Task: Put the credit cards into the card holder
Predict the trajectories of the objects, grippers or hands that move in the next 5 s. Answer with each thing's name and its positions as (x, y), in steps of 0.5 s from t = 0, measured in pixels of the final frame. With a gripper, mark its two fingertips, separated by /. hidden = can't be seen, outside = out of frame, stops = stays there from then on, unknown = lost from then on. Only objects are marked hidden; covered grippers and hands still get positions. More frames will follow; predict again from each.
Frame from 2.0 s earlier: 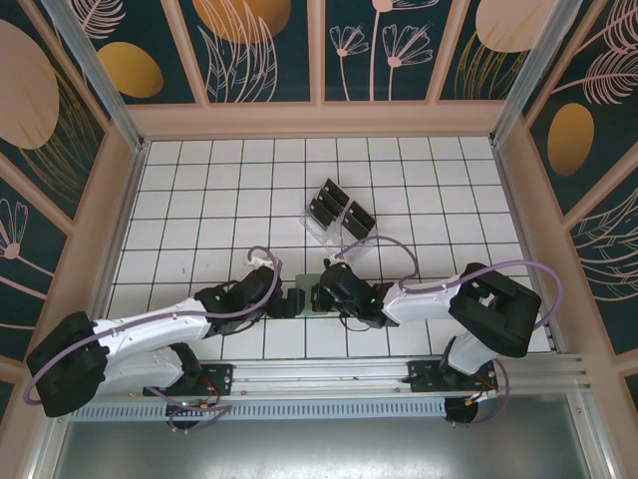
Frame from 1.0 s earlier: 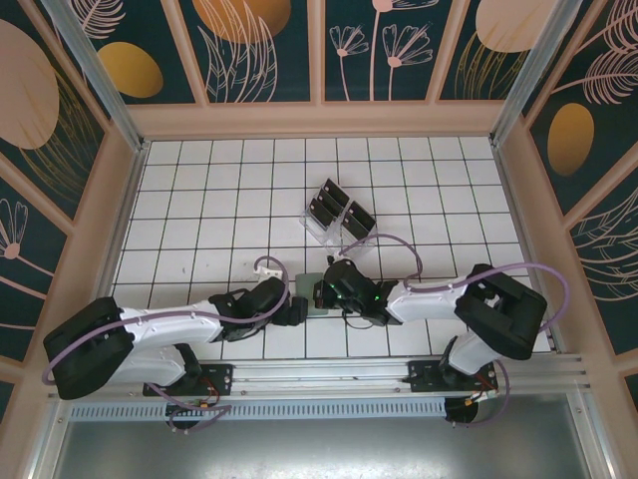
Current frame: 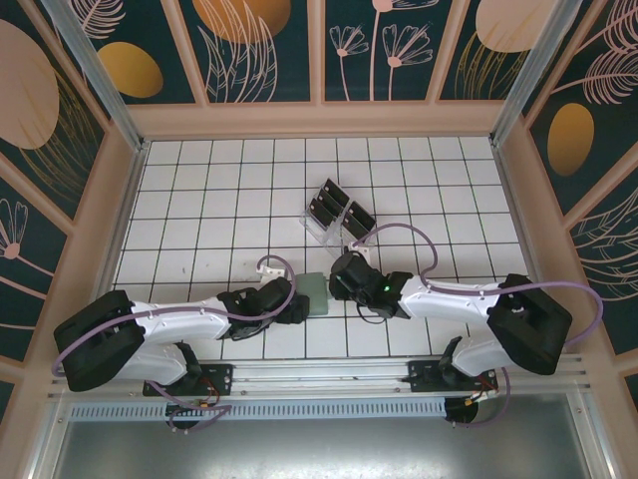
robot's right gripper: (335, 280)/(343, 280) (334, 280)/(342, 280) (333, 281)/(340, 281) (335, 281)/(338, 281) (333, 282)/(337, 282) (335, 282)/(339, 283) (337, 283)/(337, 283) (327, 283)/(327, 283) (317, 284)/(317, 284) (318, 279)/(322, 280) (326, 282)/(338, 283)

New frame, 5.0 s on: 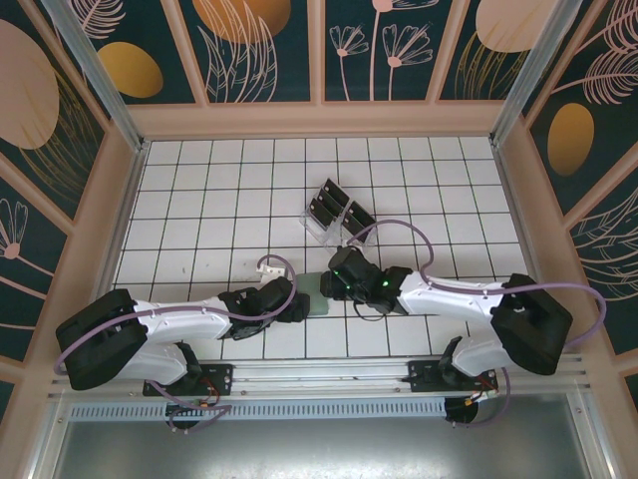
robot's left gripper: (269, 297)/(302, 300) (269, 297)/(302, 300) (269, 297)/(302, 299) (269, 297)/(302, 299) (269, 297)/(302, 299) (269, 297)/(302, 299) (269, 297)/(302, 299) (269, 296)/(302, 299) (269, 296)/(302, 299) (260, 298)/(293, 298) (253, 297)/(286, 293)
robot's right gripper: (326, 282)/(338, 283) (326, 284)/(337, 284) (331, 285)/(332, 285) (332, 284)/(332, 284) (321, 284)/(321, 284) (318, 286)/(318, 286) (314, 286)/(314, 286) (313, 285)/(313, 285) (312, 287)/(312, 287) stops

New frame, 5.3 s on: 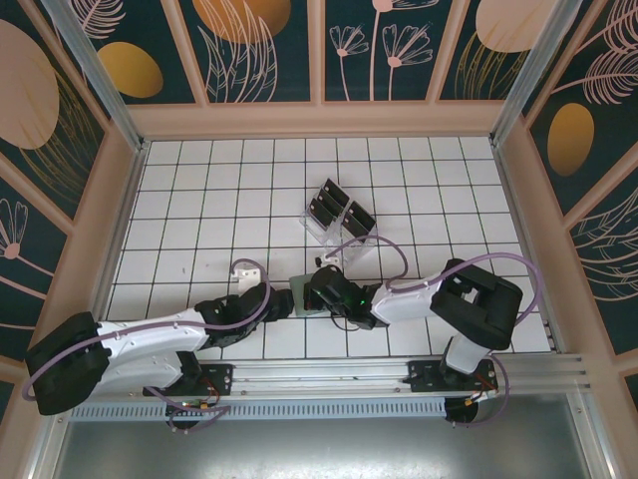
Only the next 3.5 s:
robot's left gripper: (252, 298)/(286, 295) (229, 246)/(264, 236) (198, 203)/(236, 193) (155, 234)/(191, 219) (158, 242)/(194, 229) (167, 233)/(204, 225) (169, 221)/(205, 216) (171, 217)/(206, 212)
robot's right gripper: (308, 290)/(308, 290) (303, 255)/(318, 255) (382, 204)/(415, 213) (450, 217)/(483, 235) (453, 221)/(485, 238) (444, 222)/(477, 235) (431, 223)/(466, 229) (439, 213)/(472, 221)

